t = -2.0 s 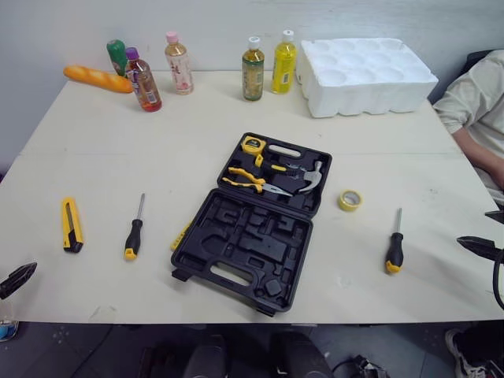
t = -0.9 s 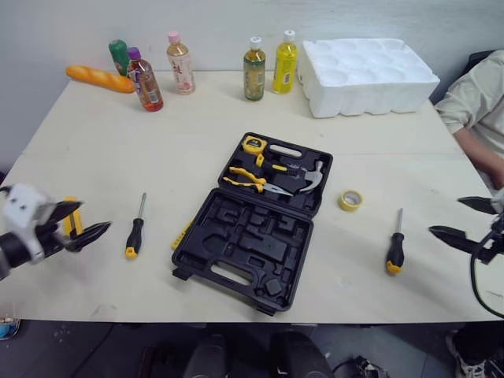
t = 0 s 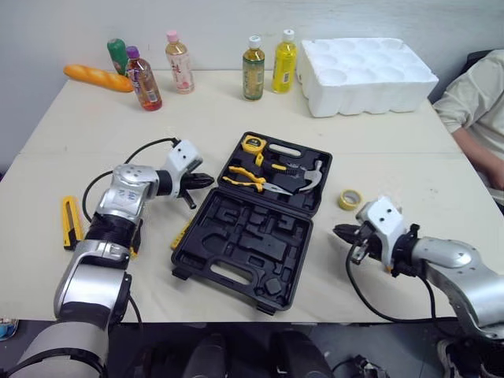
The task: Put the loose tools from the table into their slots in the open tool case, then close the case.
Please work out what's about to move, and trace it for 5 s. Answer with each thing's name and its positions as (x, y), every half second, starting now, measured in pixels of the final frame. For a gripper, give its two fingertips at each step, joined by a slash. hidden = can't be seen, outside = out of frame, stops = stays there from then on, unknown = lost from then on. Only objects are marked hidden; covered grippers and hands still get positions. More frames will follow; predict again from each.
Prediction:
black plastic tool case: (255, 222) (263, 220) (275, 232) (279, 232) (274, 233) stops
left gripper: (213, 178)/(215, 181) (224, 182)/(225, 185) (228, 202)/(228, 205) (227, 207)/(227, 210) (205, 210)/(205, 213) (140, 227)/(143, 231) (40, 263)/(49, 269) (29, 256)/(54, 266) (100, 236)/(134, 244) (127, 242)/(161, 243) (130, 239)/(160, 240)
right gripper: (335, 227)/(333, 231) (320, 220)/(319, 223) (329, 217)/(329, 220) (328, 213)/(328, 217) (336, 215)/(336, 218) (388, 220)/(381, 228) (465, 219)/(442, 239) (451, 200)/(429, 228) (338, 187)/(331, 226) (274, 196)/(275, 245) (269, 194)/(269, 241)

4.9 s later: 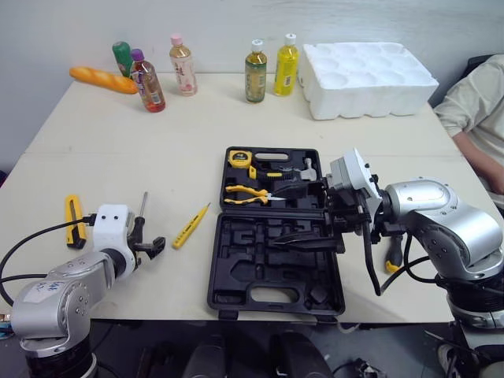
black and yellow screwdriver: (138, 229) (141, 228) (162, 222) (241, 213) (267, 214) (265, 218) (262, 221) stops
black and yellow screwdriver: (395, 246) (395, 246) (396, 246) (407, 251) hidden hidden hidden hidden hidden hidden hidden
left gripper: (129, 239)/(164, 240) (132, 237)/(147, 239) (151, 228)/(163, 234) (229, 211)/(228, 226) (251, 209)/(248, 222) (252, 212)/(249, 225) (254, 215)/(250, 228) (255, 215)/(251, 228) (259, 218)/(256, 233) (265, 213)/(261, 238) (262, 214)/(260, 226)
right gripper: (269, 195)/(269, 243) (268, 190)/(269, 235) (278, 191)/(274, 236) (329, 203)/(306, 242) (346, 222)/(327, 256) (351, 223)/(331, 256) (356, 224)/(334, 257) (355, 224)/(333, 257) (352, 220)/(332, 253) (346, 221)/(328, 254) (343, 220)/(324, 254)

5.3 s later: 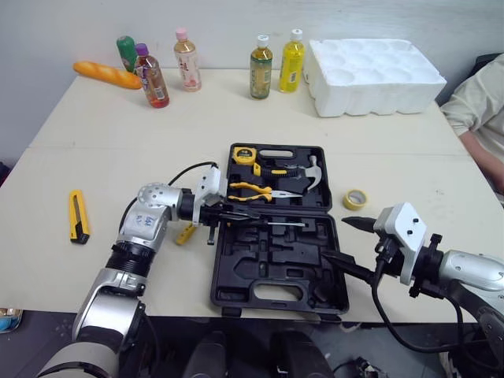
black and yellow screwdriver: hidden hidden hidden hidden hidden hidden (404, 251) (403, 250) (400, 248) (397, 246) (394, 244)
left gripper: (261, 214)/(260, 218) (264, 218)/(263, 222) (266, 223)/(265, 226) (266, 227)/(265, 230) (268, 228)/(266, 231) (205, 234)/(212, 240) (46, 251)/(72, 262) (13, 243)/(42, 253) (68, 231)/(90, 249) (182, 215)/(188, 248) (295, 200)/(287, 247)
right gripper: (341, 220)/(321, 254) (339, 222)/(320, 257) (337, 224)/(319, 259) (337, 225)/(319, 260) (337, 226)/(319, 261) (378, 227)/(359, 259) (480, 226)/(456, 252) (497, 220)/(475, 245) (483, 231)/(459, 247) (448, 251)/(420, 255) (413, 272)/(382, 262)

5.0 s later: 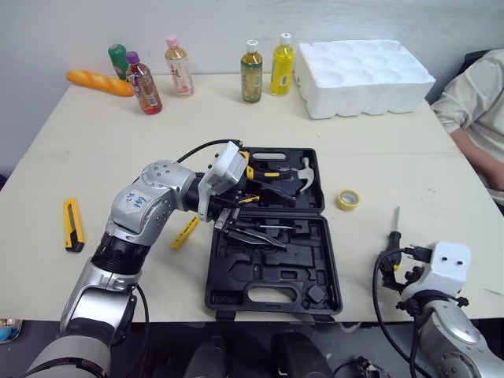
black and yellow screwdriver: (394, 244) (395, 244) (395, 244) (395, 244) (379, 236) (305, 213) (290, 234) stops
left gripper: (295, 200)/(287, 247) (300, 196)/(292, 241) (302, 193)/(295, 239) (303, 193)/(295, 239) (291, 196)/(285, 240) (234, 211)/(235, 249) (217, 216)/(222, 255) (221, 216)/(225, 255) (226, 214)/(229, 254) (231, 212)/(234, 253) (237, 212)/(240, 253)
right gripper: (413, 272)/(382, 262) (409, 264)/(377, 256) (407, 258)/(375, 249) (401, 255)/(381, 252) (385, 244)/(372, 247) (314, 211)/(312, 228) (301, 228)/(298, 242) (303, 230)/(302, 244) (302, 229)/(301, 243) (295, 231)/(294, 243) (285, 232)/(284, 240)

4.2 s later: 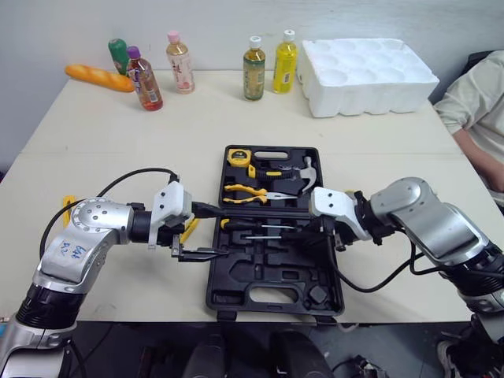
yellow voltage tester pen: (189, 228) (189, 228) (189, 228) (189, 228) (190, 228) (191, 228) (189, 228) (188, 228) (191, 227) (198, 225) (219, 234)
left gripper: (227, 213)/(230, 253) (233, 212)/(236, 253) (240, 211)/(242, 253) (242, 210)/(245, 251) (186, 223)/(197, 253) (47, 251)/(76, 260) (31, 250)/(63, 258) (133, 239)/(161, 251) (172, 234)/(200, 239) (190, 225)/(202, 232) (211, 230)/(217, 241)
right gripper: (301, 231)/(300, 244) (291, 231)/(290, 241) (281, 232)/(280, 239) (276, 234)/(276, 239) (322, 210)/(315, 225) (430, 198)/(407, 219) (459, 197)/(431, 219) (356, 192)/(347, 232) (303, 202)/(304, 250) (293, 206)/(291, 252) (298, 215)/(295, 261)

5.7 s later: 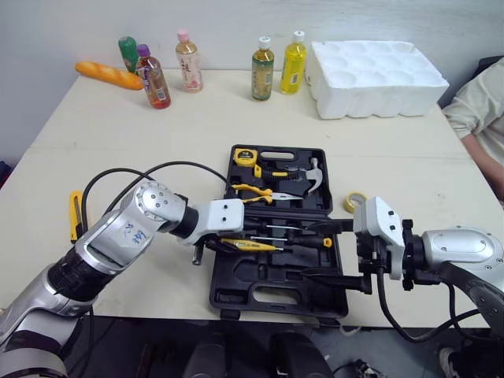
left gripper: (240, 238)/(238, 252) (247, 239)/(245, 254) (254, 241)/(251, 257) (261, 212)/(260, 234) (261, 234)/(260, 243) (259, 243)/(257, 246) (258, 247)/(256, 250) (249, 230)/(247, 245) (110, 246)/(135, 258) (30, 265)/(65, 268) (49, 245)/(85, 250)
right gripper: (306, 228)/(300, 273) (309, 232)/(304, 278) (312, 237)/(307, 282) (315, 236)/(309, 279) (316, 233)/(310, 276) (316, 234)/(310, 276) (316, 234)/(310, 276) (330, 219)/(322, 258) (406, 199)/(388, 227) (442, 198)/(420, 224) (421, 191)/(401, 220)

